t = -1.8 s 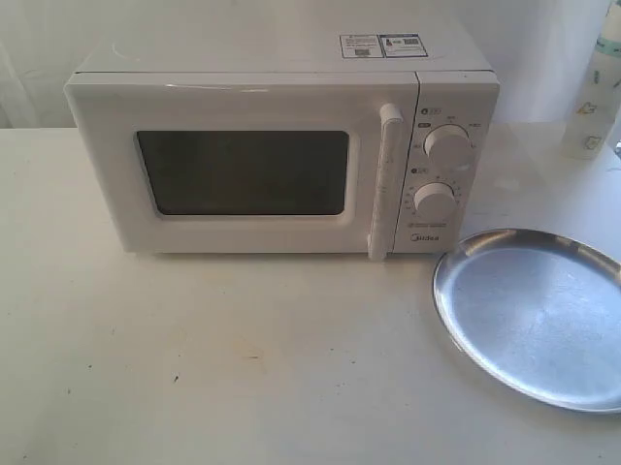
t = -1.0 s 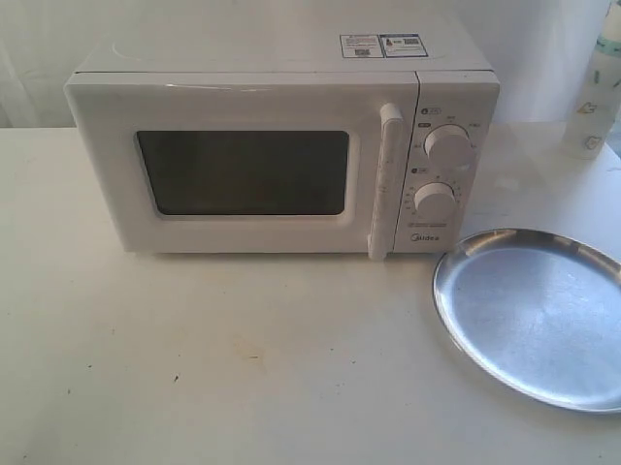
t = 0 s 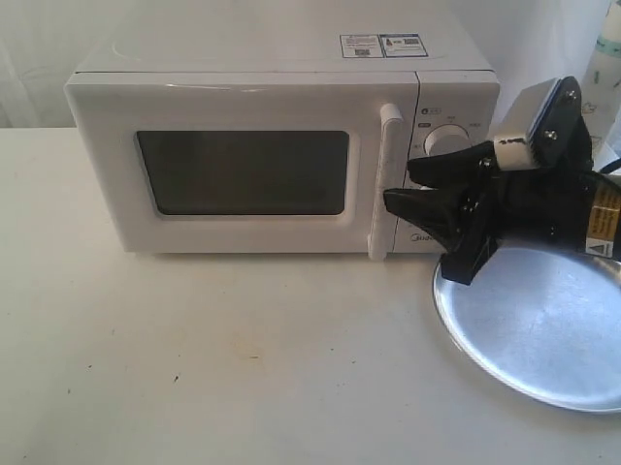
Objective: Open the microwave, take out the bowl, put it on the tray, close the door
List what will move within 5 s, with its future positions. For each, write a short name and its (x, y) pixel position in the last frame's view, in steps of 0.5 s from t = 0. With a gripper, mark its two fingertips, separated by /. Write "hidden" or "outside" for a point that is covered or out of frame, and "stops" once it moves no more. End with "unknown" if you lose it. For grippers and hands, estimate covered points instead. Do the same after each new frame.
white microwave door: (246, 163) (246, 163) (246, 163) (246, 163) (246, 163) (243, 178) (240, 190) (238, 194) (230, 209) (213, 232) (230, 199)
black robot gripper: (385, 199)/(409, 170) (385, 232)/(422, 190) (372, 190)/(408, 161) (363, 162)/(396, 145) (362, 157)/(390, 146) (347, 192)/(362, 175) (335, 228)/(342, 201) (336, 255)/(346, 221) (343, 316)/(352, 282) (332, 319)/(333, 273) (356, 210)/(358, 186)

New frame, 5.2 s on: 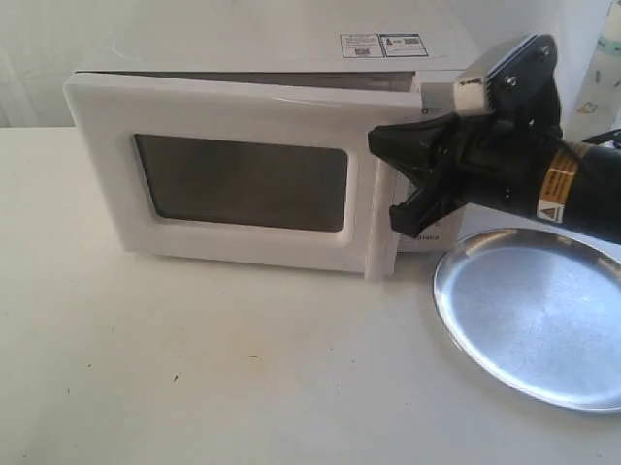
white microwave door: (245, 172) (245, 169) (245, 168) (245, 172) (229, 209) (88, 266) (62, 277) stops
cream bowl: hidden hidden hidden hidden hidden (259, 165) (262, 162) (268, 155) (274, 189) (279, 242) (540, 258)
black robot gripper: (370, 142)/(374, 136) (374, 136)/(379, 130) (418, 116)/(423, 110) (398, 157)/(401, 149) (344, 244)/(348, 233) (321, 151)/(327, 135) (236, 189)/(272, 141) (258, 172)/(290, 144) (254, 206)/(281, 186) (237, 265)/(258, 248) (512, 285)/(528, 268)

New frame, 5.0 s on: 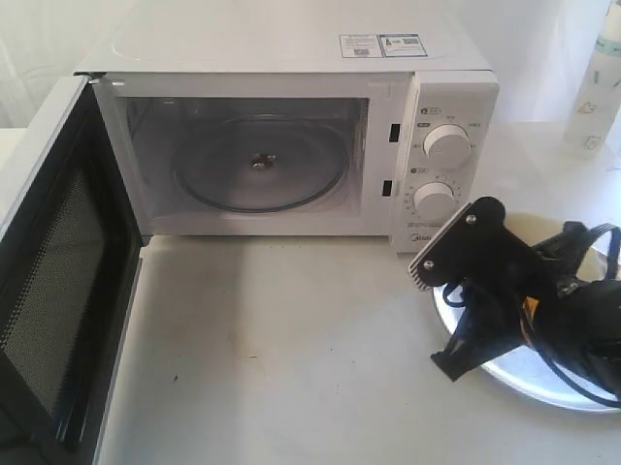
white microwave door: (60, 277) (60, 277) (60, 277) (60, 277) (79, 269) (175, 229) (246, 169) (246, 166) stops
cream bowl: (540, 258) (567, 248) (521, 238) (514, 263) stops
black robot gripper: (512, 285)/(528, 268) (546, 273)/(558, 260) (499, 264)/(513, 251) (429, 252)/(448, 236) (173, 118)/(198, 95) (174, 150)/(192, 136) (218, 157)/(233, 147) (239, 134)/(254, 124) (260, 111)/(275, 102) (344, 24)/(359, 15) outside

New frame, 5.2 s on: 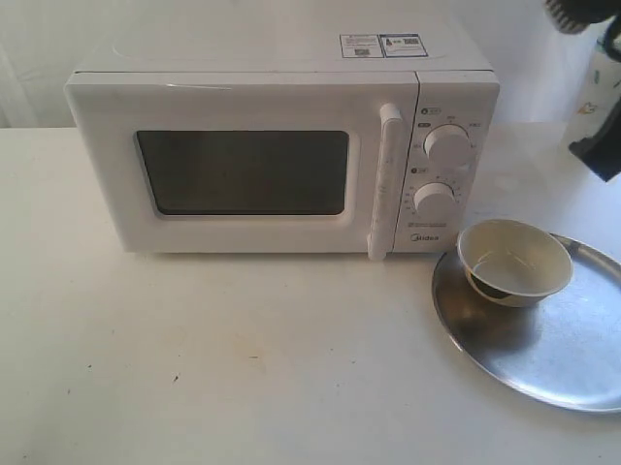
black robot gripper: outside outside outside (547, 244)/(557, 236) (526, 255)/(537, 246) (526, 255)/(537, 246) outside outside outside outside outside

